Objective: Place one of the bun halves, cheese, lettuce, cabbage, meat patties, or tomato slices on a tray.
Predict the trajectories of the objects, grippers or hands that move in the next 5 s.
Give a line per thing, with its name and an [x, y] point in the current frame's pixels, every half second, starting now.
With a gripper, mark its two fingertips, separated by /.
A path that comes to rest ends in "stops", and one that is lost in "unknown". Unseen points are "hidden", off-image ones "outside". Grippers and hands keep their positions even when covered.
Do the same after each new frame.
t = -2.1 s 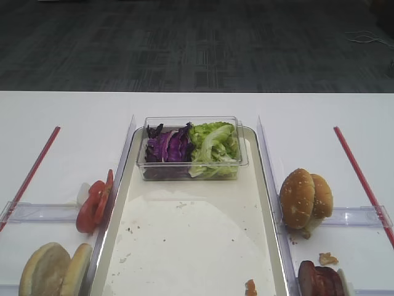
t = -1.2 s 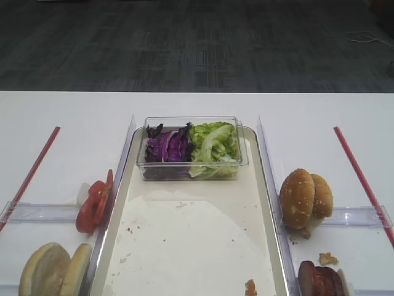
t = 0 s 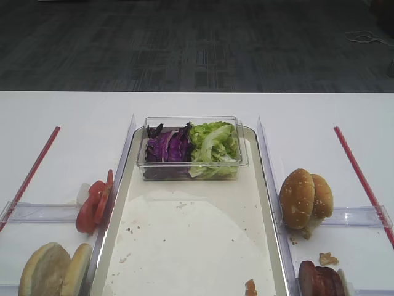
plain bun half: [75, 274] [75, 274] [75, 274] [75, 274] [75, 274] [75, 274] [75, 274] [75, 274] [75, 274] [69, 277] [66, 275]
black robot gripper: outside outside outside outside outside [11, 261]/[79, 271] [32, 273]/[92, 282] [53, 286]/[104, 294] [57, 286]/[91, 295] [52, 284]/[73, 293] [47, 277]/[65, 288]

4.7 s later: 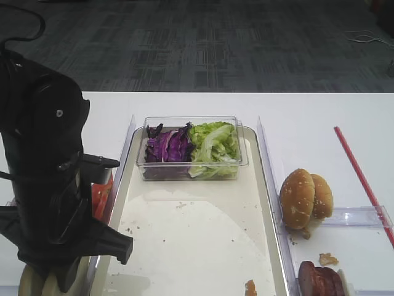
plain bun half: [65, 278] [68, 273] [79, 263] [104, 253] [146, 244] [181, 236] [186, 235] [186, 235] [188, 236] stops
black robot gripper: [46, 281]/[65, 292] [48, 273]/[66, 284] [57, 261]/[77, 270] [82, 251]/[101, 258] [126, 246]/[143, 248] [163, 241]/[178, 240] [168, 240]/[183, 238] [168, 241]/[183, 238] [169, 242]/[184, 240] [169, 244]/[186, 239] [168, 245]/[188, 238]

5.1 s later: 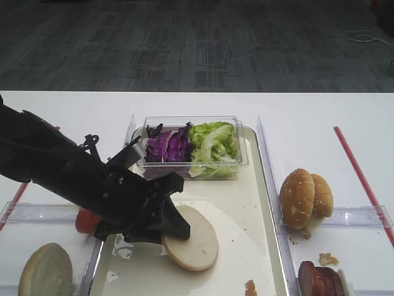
black robot gripper: [168, 245]/[188, 238] [167, 245]/[189, 236] [166, 242]/[187, 233] [164, 237]/[185, 230] [153, 233]/[172, 227] [132, 222]/[153, 217] [93, 195]/[116, 195] [71, 174]/[95, 175] [55, 163]/[78, 166] [18, 148]/[43, 150] [0, 149]/[13, 151]

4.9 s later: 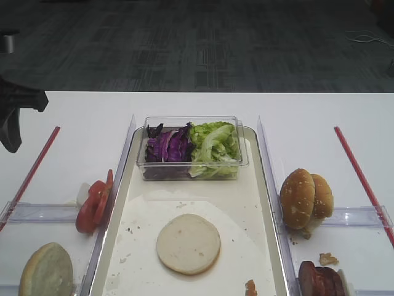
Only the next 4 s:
black robot gripper: [0, 151]/[14, 152] [0, 140]/[8, 141] outside outside outside outside outside outside outside

